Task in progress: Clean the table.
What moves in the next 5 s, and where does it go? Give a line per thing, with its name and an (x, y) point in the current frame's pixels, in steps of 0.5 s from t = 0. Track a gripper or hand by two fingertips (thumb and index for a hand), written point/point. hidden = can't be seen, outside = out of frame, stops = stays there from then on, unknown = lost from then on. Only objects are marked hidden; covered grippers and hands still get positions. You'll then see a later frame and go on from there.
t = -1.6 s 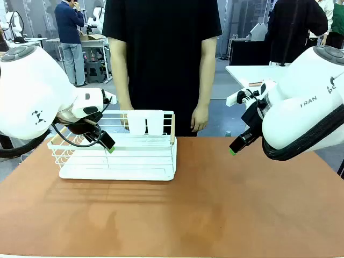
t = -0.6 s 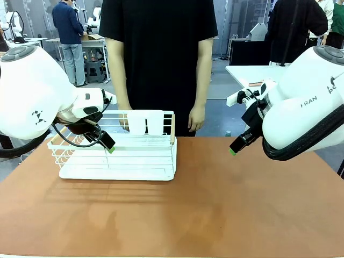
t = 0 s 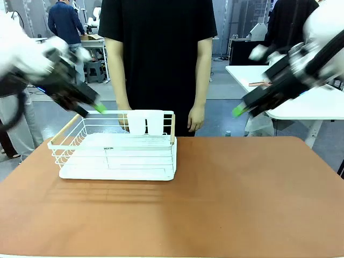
pink lint roller: (264, 84) (264, 84) (264, 84) (265, 83) (267, 81) (269, 80) (223, 79) (165, 79) (129, 85) (99, 92) (90, 94)
hand on the left: (132, 126)/(129, 132) (132, 126)/(129, 132) (132, 126)/(129, 132) (154, 119)/(152, 124) (183, 110)/(182, 115) (211, 101)/(212, 106) (192, 88)/(191, 94) (161, 75)/(159, 81) (130, 79)/(125, 86) (98, 88)/(91, 94) (89, 90)/(81, 97)
hand on the right: (188, 127)/(189, 132) (188, 126)/(189, 130) (188, 124)/(189, 128) (208, 111)/(209, 116) (234, 95)/(234, 100) (260, 80)/(258, 85) (221, 70)/(221, 77) (167, 62)/(167, 71) (179, 90)/(182, 97) (209, 127)/(213, 131) (211, 133)/(215, 137)
robot's left gripper: (108, 120)/(91, 121) outside/(1, 94) outside outside stops
robot's right gripper: (250, 119)/(234, 119) (329, 94)/(340, 66) outside stops

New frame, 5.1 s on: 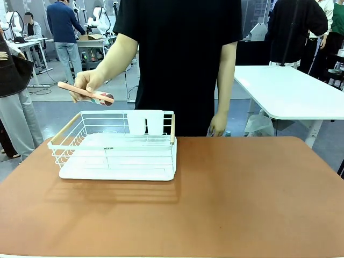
pink lint roller: (90, 95) (86, 93) (81, 91) (78, 90) (77, 91) (75, 92) (71, 93) stops
hand on the left: (89, 90)/(81, 97) (85, 89)/(76, 96) (81, 88)/(72, 95) (78, 88)/(69, 95) (76, 88)/(67, 95) (75, 89)/(66, 95) (72, 89)/(63, 96) (71, 90)/(62, 97) (71, 89)/(62, 96) (62, 84)/(55, 98) (83, 103)/(80, 115)
hand on the right: (210, 132)/(213, 137) (206, 132)/(209, 136) (201, 132)/(204, 136) (198, 132)/(201, 136) (197, 133)/(200, 137) (196, 133)/(199, 136) (196, 132)/(199, 136) (196, 133)/(199, 137) (196, 133)/(199, 137) (196, 133)/(199, 137) (192, 132)/(195, 136)
robot's left gripper: outside outside (2, 58)/outside (29, 65)/(8, 92) (51, 70)/(32, 96) (58, 72)/(41, 97) (64, 74)/(48, 99) (64, 80)/(55, 95) (61, 86)/(59, 88) stops

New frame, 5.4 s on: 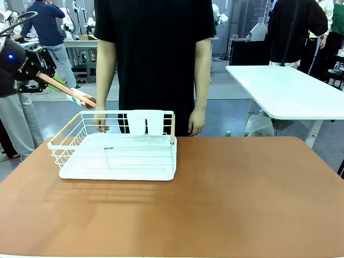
white wire dish rack: (116, 147) (131, 138) (146, 130) (166, 117) (176, 103) (168, 96) (163, 90) (171, 90) (171, 90) (169, 89) (167, 88)
pink lint roller: (71, 92) (71, 92) (71, 92) (71, 92) (71, 92) (71, 93) (74, 98) (88, 117) (92, 126) (95, 132) (98, 139)
hand on the left: (106, 125)/(106, 132) (107, 120)/(105, 128) (109, 115)/(104, 125) (123, 104)/(118, 114) (133, 94)/(130, 103) (127, 87)/(124, 97) (127, 80)/(124, 90) (135, 79)/(132, 89) stops
hand on the right: (189, 132)/(191, 136) (193, 124)/(198, 131) (198, 117)/(204, 126) (211, 105)/(217, 116) (218, 94)/(222, 104) (207, 88)/(211, 98) (201, 84)/(205, 93) (207, 83)/(211, 92) (208, 82)/(211, 91) stops
robot's left gripper: (62, 84)/(59, 89) (62, 84)/(59, 89) (62, 84)/(59, 89) (62, 84)/(59, 89) (62, 84)/(59, 89) (62, 84)/(59, 89) (66, 86)/(61, 89) (86, 107)/(82, 109) (87, 114)/(82, 116) (88, 118)/(84, 119) (94, 128)/(89, 129)

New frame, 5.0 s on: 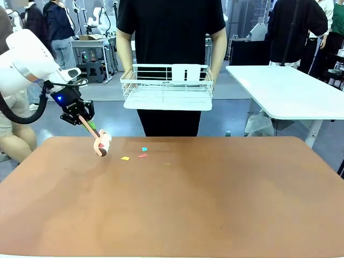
white wire dish rack: (167, 88) (168, 89) (169, 91) (169, 92) (169, 92) (168, 93) (168, 94) (165, 94) (164, 94) (163, 94) (159, 96)
pink lint roller: (98, 139) (103, 145) (117, 146) (140, 147) (154, 146) (151, 136) (140, 114) (65, 103) (38, 100) (22, 100) (16, 99)
blue paper scrap: (145, 149) (145, 149) (145, 149) hidden hidden (158, 130) (147, 108) (81, 99) (55, 96) (39, 94) (33, 94)
red paper scrap: (142, 156) (142, 156) (142, 156) hidden hidden (158, 137) (147, 116) (73, 108) (47, 105) (32, 105) (26, 105)
yellow paper scrap: (125, 158) (125, 158) (128, 156) (141, 149) hidden hidden hidden hidden hidden hidden hidden
hand on the left: (134, 78)/(131, 88) (134, 80)/(130, 90) (135, 82)/(131, 91) (135, 82)/(131, 92) (134, 83)/(130, 92) (133, 83)/(129, 93) (132, 84)/(128, 93) (130, 85)/(125, 95) (128, 85)/(123, 96) (126, 86)/(122, 96) (122, 87)/(118, 98)
hand on the right: (205, 81)/(209, 90) (204, 82)/(209, 91) (204, 84)/(208, 92) (203, 85)/(208, 93) (202, 86)/(207, 94) (202, 87)/(206, 95) (200, 88)/(205, 95) (199, 88)/(204, 96) (198, 89)/(203, 96) (197, 89)/(202, 97) (193, 90)/(199, 98)
robot's left gripper: (94, 128)/(89, 129) (99, 136)/(95, 138) (110, 137)/(107, 139) (135, 138)/(131, 140) (151, 138)/(147, 140) (152, 125)/(148, 128) (139, 104)/(134, 106) (75, 95)/(69, 95) (8, 87)/(1, 87) (11, 86)/(5, 85) (11, 86)/(5, 85)

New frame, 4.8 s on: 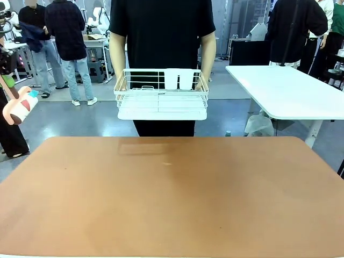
white wire dish rack: (162, 95) (156, 99) (160, 117) (165, 140) (165, 149) stops
pink lint roller: (16, 99) (16, 99) (16, 99) (16, 99) (16, 99) (16, 99) (16, 99) (16, 99) (17, 99) (25, 99) (35, 107)
hand on the left: (125, 86)/(120, 97) (118, 89)/(114, 101) (117, 102)/(112, 114) (115, 119)/(108, 131) (116, 127)/(108, 136) (128, 123)/(125, 131) (132, 126)/(130, 134) (126, 126)/(126, 133) (119, 123)/(117, 131) (134, 125)/(135, 132) (139, 125)/(139, 133)
hand on the right: (196, 89)/(202, 97) (190, 91)/(196, 100) (198, 102)/(204, 112) (216, 120)/(223, 133) (220, 128)/(227, 140) (214, 123)/(216, 129) (203, 127)/(204, 134) (191, 124)/(192, 130) (183, 123)/(185, 129) (193, 125)/(194, 131) (199, 125)/(200, 132)
robot's left gripper: (11, 86)/(5, 85) (11, 86)/(5, 85) (11, 86)/(5, 85) (11, 86)/(5, 85) (11, 86)/(5, 85) (11, 86)/(5, 85) (11, 86)/(5, 85) (11, 86)/(5, 85) (11, 86)/(5, 85) (20, 85)/(12, 86) (31, 94)/(26, 97)

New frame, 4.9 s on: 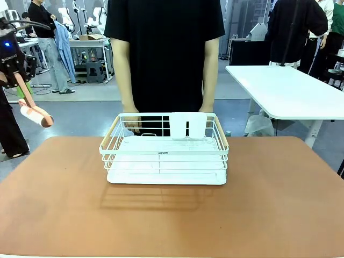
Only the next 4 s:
pink lint roller: (33, 106) (44, 111) (55, 123) (67, 135) (69, 141) (70, 145) (70, 147) (68, 159) (68, 159)
yellow paper scrap: (30, 111) (40, 118) (52, 129) (63, 141) (66, 146) (67, 150) (67, 152) hidden hidden
robot's left gripper: (29, 93)/(23, 96) (40, 100)/(37, 104) (56, 115)/(54, 118) (63, 128)/(61, 131) (66, 131)/(64, 135) (66, 129)/(61, 139) (66, 126)/(59, 139) (56, 121)/(43, 135) (52, 115)/(38, 127)

